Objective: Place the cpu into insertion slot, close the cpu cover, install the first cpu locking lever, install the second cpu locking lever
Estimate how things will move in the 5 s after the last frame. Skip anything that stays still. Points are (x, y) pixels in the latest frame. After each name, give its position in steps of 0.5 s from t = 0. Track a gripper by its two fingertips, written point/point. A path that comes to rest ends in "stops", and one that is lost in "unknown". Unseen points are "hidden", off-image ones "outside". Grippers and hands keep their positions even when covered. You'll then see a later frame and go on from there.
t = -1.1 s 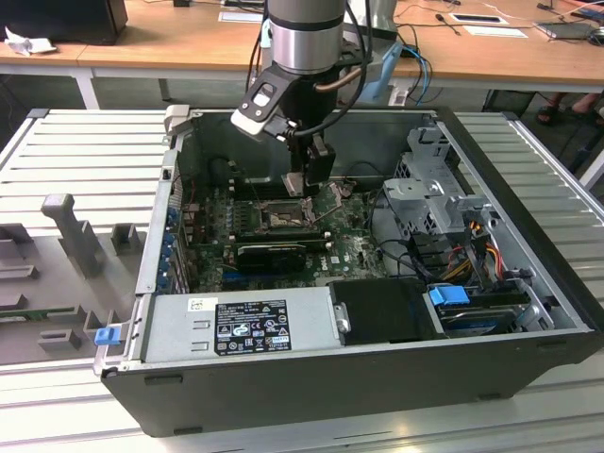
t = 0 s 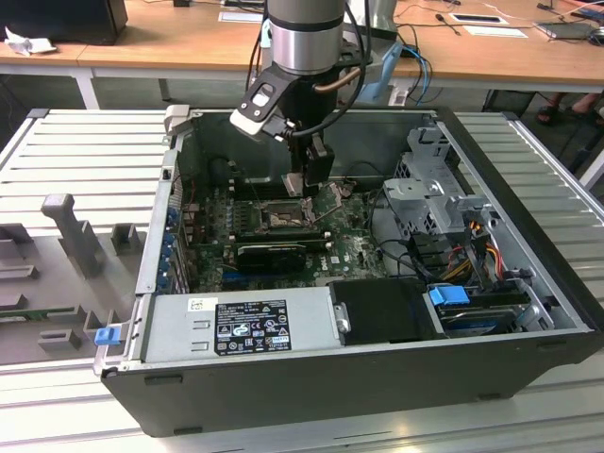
silver CPU chip: (296, 184) (296, 184) (296, 185) (296, 185) (296, 185) (296, 186) (296, 189) (296, 191) (296, 195) (296, 198) (294, 199)
gripper: (309, 196)/(300, 176) (309, 196)/(300, 176) (309, 196)/(300, 176) (309, 196)/(300, 176) (309, 197)/(300, 177) (308, 197)/(300, 177) (308, 199)/(300, 179) (307, 201)/(300, 181) (306, 206)/(300, 186) (304, 211)/(299, 191) (303, 212)/(298, 191)

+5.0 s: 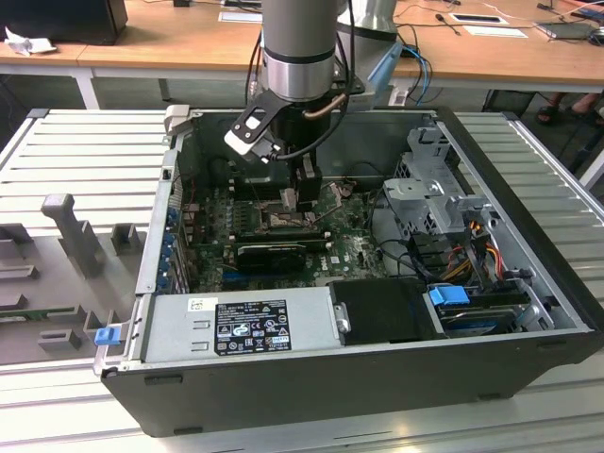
gripper: (303, 212)/(298, 191) (300, 211)/(295, 191) (298, 212)/(294, 192) (297, 213)/(293, 193) (296, 215)/(294, 194) stops

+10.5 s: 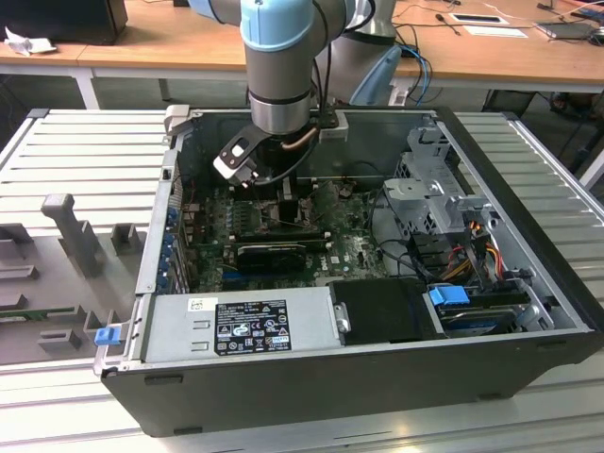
gripper: (287, 227)/(285, 208) (287, 226)/(284, 208) (287, 227)/(284, 208) (288, 228)/(284, 206) (288, 227)/(284, 205) (288, 227)/(284, 205) (288, 224)/(284, 203) (287, 220)/(285, 203) (287, 215)/(286, 209) (286, 210)/(286, 209) (286, 208)/(286, 208)

